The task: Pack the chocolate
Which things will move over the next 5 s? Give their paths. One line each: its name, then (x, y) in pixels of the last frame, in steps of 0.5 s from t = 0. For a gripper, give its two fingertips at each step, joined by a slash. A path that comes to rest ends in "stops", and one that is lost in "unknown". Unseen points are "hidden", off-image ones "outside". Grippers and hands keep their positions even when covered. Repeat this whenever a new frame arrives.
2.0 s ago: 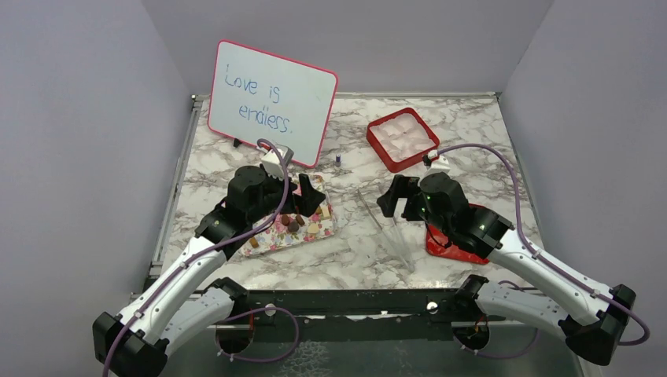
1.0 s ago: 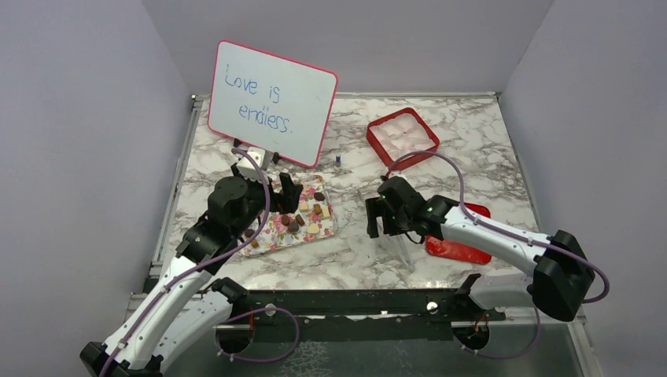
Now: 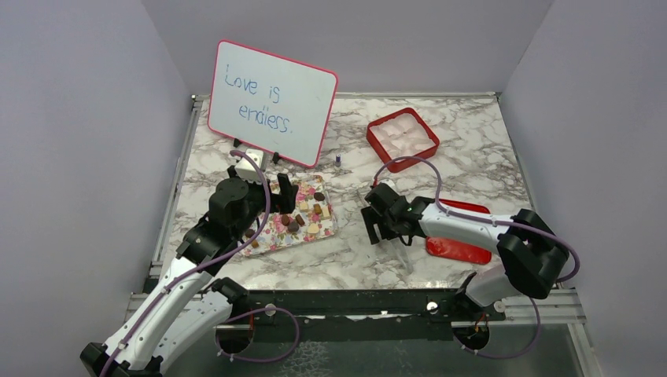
metal tongs: (386, 228) (382, 230) (382, 230) (382, 230) (383, 225) (381, 213) (374, 205) (373, 202) (385, 214) (380, 224) (379, 224)
robot's left gripper: (265, 179)/(297, 185) (266, 180)/(298, 186) (266, 180)/(298, 186) (266, 180)/(298, 186) (267, 181)/(298, 186) (280, 185)/(310, 187) (305, 173)/(332, 173) (308, 175)/(335, 176) (276, 168)/(307, 170) (275, 172)/(306, 175) (276, 173)/(307, 176)
robot's right gripper: (373, 236)/(396, 228) (372, 233)/(392, 226) (374, 235)/(393, 229) (376, 237)/(392, 232) (383, 237)/(394, 233) (378, 216)/(388, 212) (370, 213)/(379, 209) (368, 208)/(378, 202) (380, 219)/(392, 215) (376, 231)/(391, 226) (375, 233)/(392, 230)

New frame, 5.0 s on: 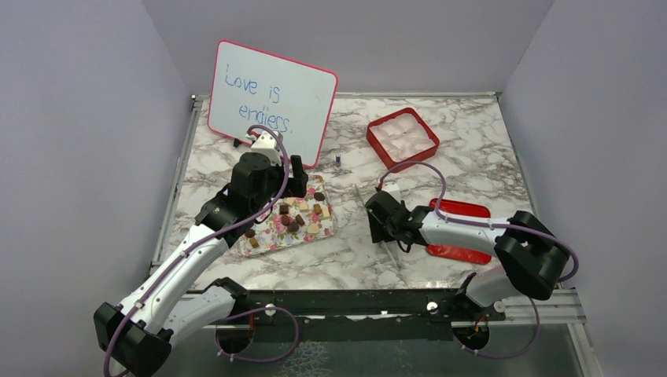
metal tongs: (379, 224) (381, 225) (379, 215) (374, 209) (357, 209) (343, 213) (341, 218) stops
robot's left gripper: (276, 173)/(307, 176) (277, 173)/(308, 176) (288, 180)/(317, 182) (288, 176)/(317, 179) (249, 172)/(282, 174) (228, 174)/(264, 172) stops
robot's right gripper: (375, 233)/(392, 230) (377, 233)/(391, 231) (377, 222)/(391, 217) (371, 214)/(384, 208) (351, 218)/(362, 212) (339, 222)/(349, 217) (338, 227)/(347, 221) (335, 229)/(344, 224) (335, 233)/(343, 227) (335, 232)/(343, 227) (337, 227)/(344, 222)

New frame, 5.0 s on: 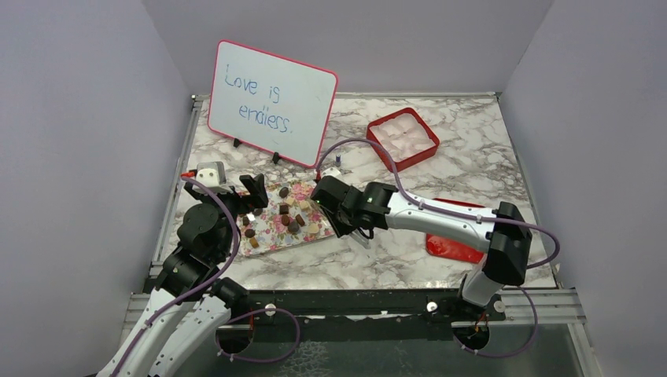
metal tongs: (341, 222) (361, 191) (390, 153) (391, 149) (392, 145) (393, 143) (395, 141) (388, 143) (361, 170) (349, 206) (342, 229)
caramel brown chocolate: (318, 205) (339, 169) (376, 127) (378, 129) (379, 131) (379, 132) (379, 132) (379, 132) hidden (379, 132) (379, 132)
robot's right gripper: (337, 227)/(344, 223) (357, 192)/(365, 189) (391, 153)/(399, 152) (394, 151)/(402, 151) (389, 152)/(396, 152) (389, 149)/(397, 149) (391, 147)/(400, 147) (389, 147)/(399, 147) (356, 176)/(365, 173) (345, 210)/(354, 205) (347, 238)/(356, 231)

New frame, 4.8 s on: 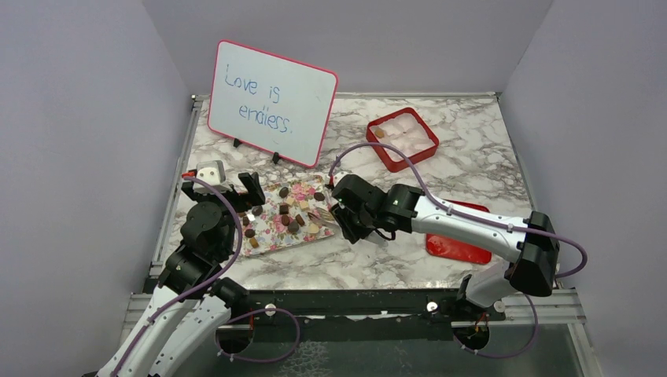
metal tongs: (343, 227) (342, 232) (340, 236) (340, 236) (342, 231) (349, 212) (377, 164) (398, 140) (401, 137) stops
square white chocolate: (313, 228) (313, 228) (313, 228) (313, 227) (315, 218) (320, 194) (356, 142) (385, 121) (391, 123) stops
robot's left gripper: (220, 177)/(256, 172) (220, 177)/(256, 172) (220, 177)/(256, 172) (219, 177)/(255, 172) (219, 177)/(255, 172) (220, 177)/(256, 172) (233, 176)/(268, 175) (238, 176)/(273, 176) stops
robot's right gripper: (346, 234)/(355, 227) (346, 241)/(355, 233) (341, 247)/(350, 238) (342, 246)/(349, 238) (343, 240)/(351, 233) (348, 219)/(356, 213) (378, 165)/(387, 162) (402, 146)/(411, 145) (394, 139)/(403, 139) (396, 142)/(405, 142) (396, 143)/(408, 142)

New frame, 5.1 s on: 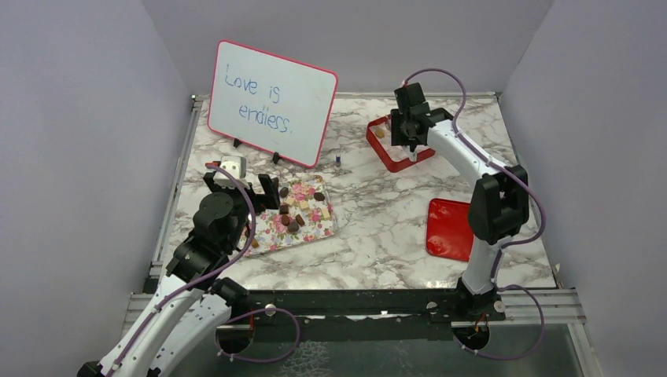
metal tongs: (402, 136) (402, 140) (372, 180) (351, 212) (345, 224) (343, 227) (342, 227) (343, 226) (347, 217) (368, 187) (403, 146)
robot's left gripper: (242, 176)/(277, 178) (241, 177)/(276, 178) (237, 177)/(272, 177) (229, 177)/(264, 175) (227, 177)/(263, 175) (227, 177)/(263, 175) (226, 177)/(262, 175) (226, 177)/(262, 175) (227, 177)/(262, 175) (228, 177)/(264, 175) (239, 177)/(274, 178)
robot's right gripper: (397, 142)/(409, 141) (396, 145)/(408, 144) (368, 180)/(379, 177) (346, 231)/(355, 226) (347, 236)/(357, 231) (341, 235)/(350, 230) (341, 234)/(348, 230) (339, 234)/(346, 230) (341, 229)/(348, 225) (361, 193)/(369, 190) (400, 152)/(408, 152)

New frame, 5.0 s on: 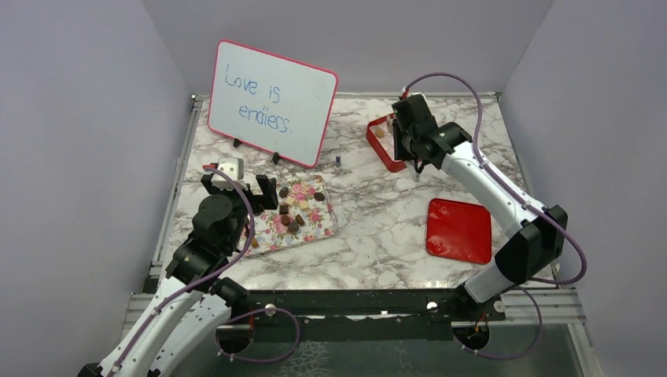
metal tongs: (403, 146) (411, 138) (414, 133) (415, 132) (414, 131) (398, 158) (367, 182) (351, 193) (345, 202) (347, 207) (347, 209)
robot's right gripper: (400, 152)/(408, 151) (412, 139)/(420, 140) (410, 136)/(417, 136) (410, 136)/(419, 136) (411, 137)/(420, 137) (399, 157)/(407, 157) (364, 190)/(372, 186) (345, 208)/(352, 201) (341, 207)/(350, 199) (345, 214)/(352, 207) (345, 217)/(351, 211)

